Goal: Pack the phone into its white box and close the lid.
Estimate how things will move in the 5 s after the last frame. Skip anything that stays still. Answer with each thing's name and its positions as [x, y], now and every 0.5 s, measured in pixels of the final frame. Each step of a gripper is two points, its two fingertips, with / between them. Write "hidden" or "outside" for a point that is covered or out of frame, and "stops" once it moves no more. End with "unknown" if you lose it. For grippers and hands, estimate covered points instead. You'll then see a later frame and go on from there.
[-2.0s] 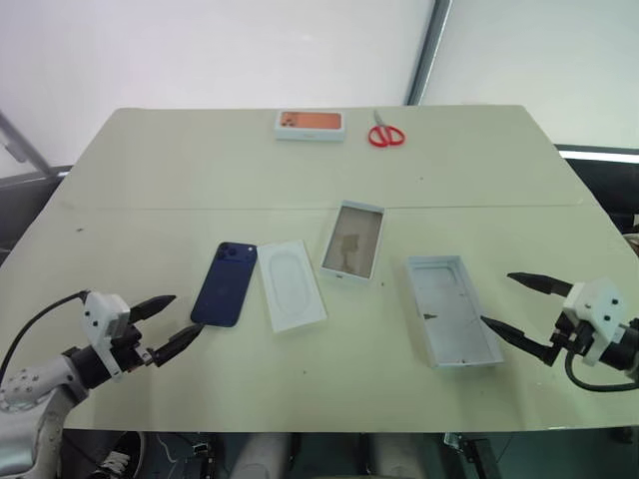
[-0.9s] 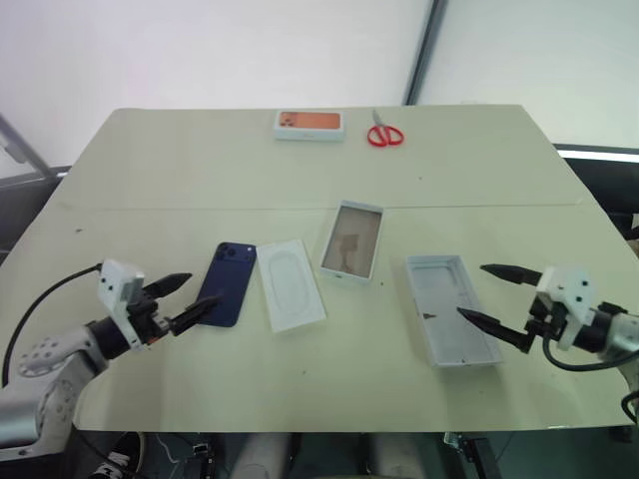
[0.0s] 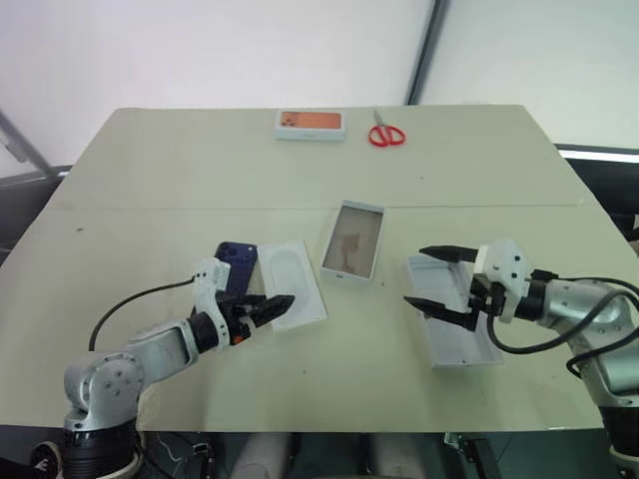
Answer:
white insert tray: [291, 285] [294, 285] [293, 274] [266, 247] [272, 238] [285, 234] [302, 246] [321, 253] [328, 263] [327, 268] [328, 268]
white box base: [352, 242] [352, 242] [352, 242] [352, 242] [348, 237] [332, 268] [330, 271] stops
left gripper: [274, 299]/[296, 297] [287, 293]/[298, 287] [281, 295]/[285, 292] [253, 268]/[256, 266] [258, 259]/[261, 257] [268, 253]/[272, 251] [284, 263]/[287, 261] [300, 267]/[304, 265] [309, 270]/[314, 269] [294, 253]/[307, 258] [259, 233]/[279, 251]
right gripper: [418, 250]/[403, 297] [413, 247]/[397, 293] [405, 246]/[388, 291] [358, 244]/[343, 285] [342, 266]/[337, 278] [330, 305]/[327, 312] [354, 282]/[348, 321] [389, 263]/[377, 299] [385, 258]/[371, 293] [361, 252]/[351, 277] [326, 259]/[323, 264]

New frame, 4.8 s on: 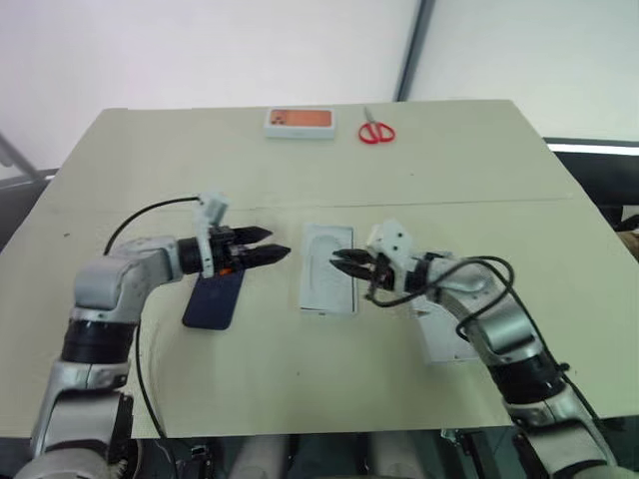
dark blue phone: [217, 285] [217, 285] [217, 285] [217, 285] [217, 285] [211, 288] [214, 288] [222, 286] [232, 284] [224, 275] [235, 266]
left gripper: [273, 233]/[292, 249] [239, 234]/[261, 252] [244, 230]/[266, 249] [248, 227]/[271, 245] [235, 237]/[257, 249] [194, 280]/[203, 273] [199, 285]/[214, 278] [217, 285]/[231, 278] [233, 290]/[240, 286] [231, 278]/[236, 274] [242, 268]/[247, 265]
right gripper: [332, 252]/[329, 260] [316, 268]/[315, 270] [324, 271]/[322, 273] [329, 273]/[329, 275] [315, 257]/[313, 259] [245, 272]/[244, 275] [243, 289]/[242, 293] [245, 292]/[244, 296] [250, 287]/[249, 291] [253, 237]/[246, 249] [323, 285]/[321, 332]

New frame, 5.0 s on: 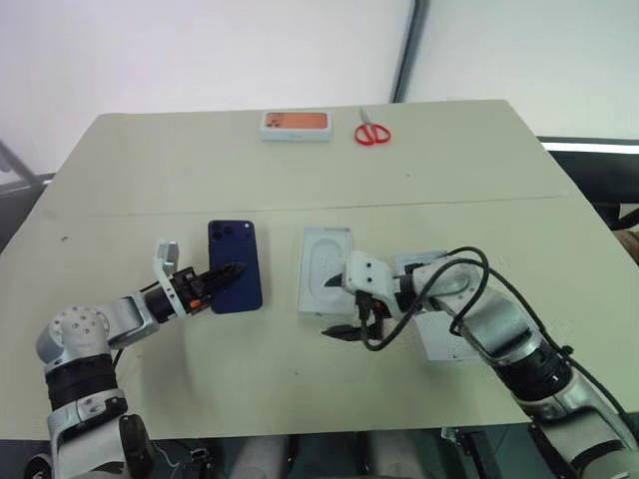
dark blue phone: [235, 266] [240, 266] [242, 264] [243, 261] [244, 258] [245, 258] [247, 259] [248, 259] [261, 261] [299, 249] [304, 256]
white insert tray: [326, 269] [328, 269] [326, 269] [317, 269] [307, 269] stops
white box base: [326, 272] [328, 272] [326, 271] [317, 270] [307, 270] stops
left gripper: [242, 268]/[247, 265] [247, 268]/[252, 265] [249, 267]/[254, 264] [251, 264]/[256, 261] [252, 262]/[257, 259] [253, 262]/[258, 259] [254, 262]/[259, 259] [255, 262]/[260, 259] [269, 265]/[274, 262] [305, 254]/[310, 251] [307, 254]/[323, 244]
right gripper: [323, 285]/[321, 332] [326, 291]/[323, 324] [322, 295]/[319, 320] [312, 298]/[309, 316] [303, 300]/[299, 312] [299, 294]/[297, 312] [300, 287]/[298, 297] [300, 283]/[299, 286] [302, 272]/[301, 275] [369, 263]/[367, 266] [371, 263]/[369, 265]

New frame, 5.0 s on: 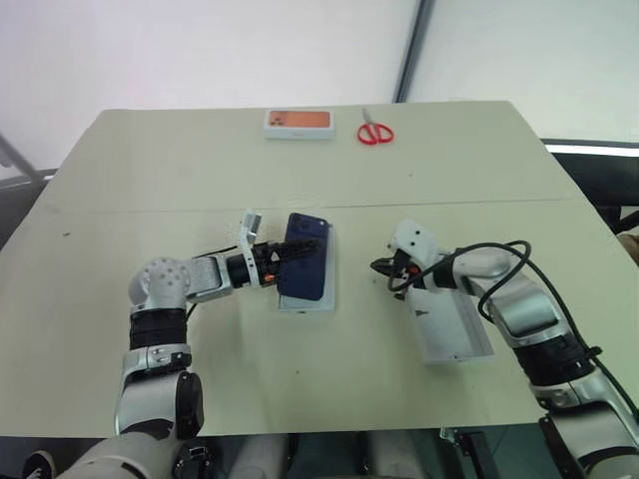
dark blue phone: [304, 256] [307, 262] [310, 267] [313, 270] [315, 271] [328, 279] [350, 291] [366, 298] stops
white box base: [309, 271] [310, 272] [312, 273] [313, 273] [315, 273] [328, 281] [351, 292] [367, 299] stops
white box lid with blue phone picture: [446, 307] [446, 307] [446, 307] [446, 307] [446, 307] [450, 309] [456, 311] [461, 313] [473, 310] stops
left gripper: [307, 254]/[323, 244] [300, 255]/[313, 246] [293, 255]/[304, 247] [276, 260]/[283, 255] [277, 270]/[280, 268] [298, 283]/[301, 282] [319, 295]/[323, 295] [334, 299]/[337, 299] [321, 293]/[323, 294] [282, 262]/[295, 287] [270, 260]/[282, 298]
right gripper: [371, 263]/[369, 265] [368, 262]/[366, 264] [364, 260]/[362, 262] [359, 260]/[357, 262] [353, 266]/[351, 268] [359, 279]/[357, 282] [380, 293]/[378, 296] [397, 303]/[395, 306] [409, 303]/[407, 306] [445, 284]/[425, 298] [451, 290]/[424, 314]

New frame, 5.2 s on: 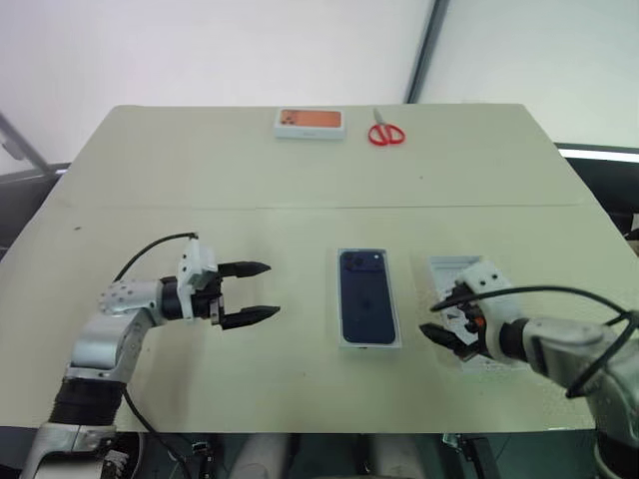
dark blue phone: [367, 298] [367, 298] [364, 298] [359, 297] [354, 296] [354, 296] [358, 297] stops
white box base: [368, 299] [368, 299] [365, 299] [361, 298] [355, 298] [355, 298] [359, 298] stops
white box lid with blue phone picture: [476, 310] [476, 310] [441, 271] [395, 220] [309, 242] [309, 282] [321, 283] [337, 281] [339, 283] [342, 283] [359, 282]
left gripper: [272, 267]/[281, 308] [275, 270]/[285, 310] [276, 266]/[287, 304] [276, 260]/[290, 295] [274, 247]/[292, 277] [268, 253]/[286, 279] [296, 265]/[304, 276] [326, 270]/[329, 272] [312, 267]/[315, 268] [313, 270]/[316, 271] [323, 277]/[326, 278]
right gripper: [445, 298]/[418, 326] [435, 297]/[415, 319] [408, 266]/[400, 275] [375, 221]/[371, 222] [299, 232]/[296, 230] [299, 271]/[297, 268] [334, 265]/[328, 259] [377, 255]/[369, 245] [388, 260]/[384, 260] [382, 262]/[380, 264] [387, 260]/[384, 262]

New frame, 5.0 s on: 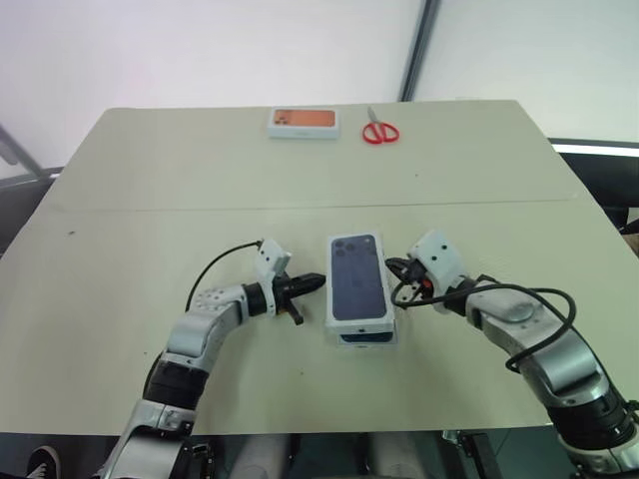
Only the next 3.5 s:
white box lid with blue phone picture: [359, 282] [367, 292] [367, 294] [365, 297] [363, 299] stops
left gripper: [323, 277]/[326, 278] [331, 284]/[334, 285] [332, 288]/[334, 289] [330, 292]/[333, 293] [327, 300]/[330, 301] [335, 291]/[342, 298] [343, 282]/[353, 295] [335, 261]/[355, 288]
right gripper: [387, 260]/[384, 262] [396, 277]/[394, 279] [397, 287]/[395, 289] [396, 295]/[394, 297] [394, 301]/[393, 304] [389, 295]/[384, 304] [384, 289]/[375, 303] [387, 273]/[367, 300]

